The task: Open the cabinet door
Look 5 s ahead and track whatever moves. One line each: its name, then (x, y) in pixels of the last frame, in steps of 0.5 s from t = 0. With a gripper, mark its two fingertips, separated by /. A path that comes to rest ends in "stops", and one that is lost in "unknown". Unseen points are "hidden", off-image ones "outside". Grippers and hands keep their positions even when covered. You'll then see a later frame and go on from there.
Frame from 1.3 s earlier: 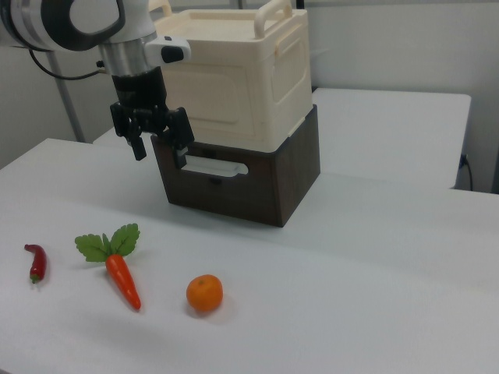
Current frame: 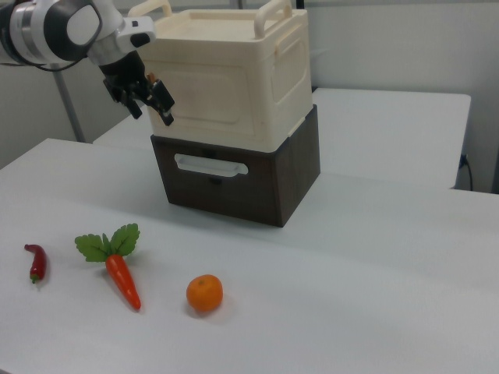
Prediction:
cream cabinet door with copper handle: (198, 99) (198, 99) (198, 99) (198, 99) (198, 99) (196, 100) (193, 103) (191, 105) (191, 107) (190, 108) (192, 113)
gripper: (170, 124)/(141, 118) (172, 103)/(143, 97) (169, 100)/(141, 96) (164, 101)/(149, 99) (160, 101)/(152, 100) (154, 105)/(150, 104) (150, 118)/(140, 117) (142, 97)/(113, 94) (141, 55)/(111, 52) (144, 74)/(115, 71) (144, 97)/(116, 94)

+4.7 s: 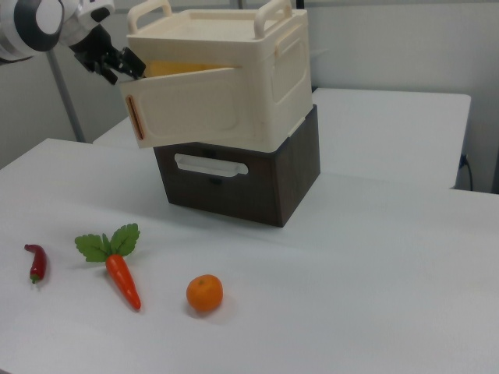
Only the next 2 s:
cream cabinet door with copper handle: (189, 109) (194, 117) (199, 125) (207, 129) (218, 132)
gripper: (145, 84)/(117, 82) (142, 102)/(115, 100) (137, 107)/(109, 105) (162, 147)/(133, 145) (165, 176)/(135, 169)

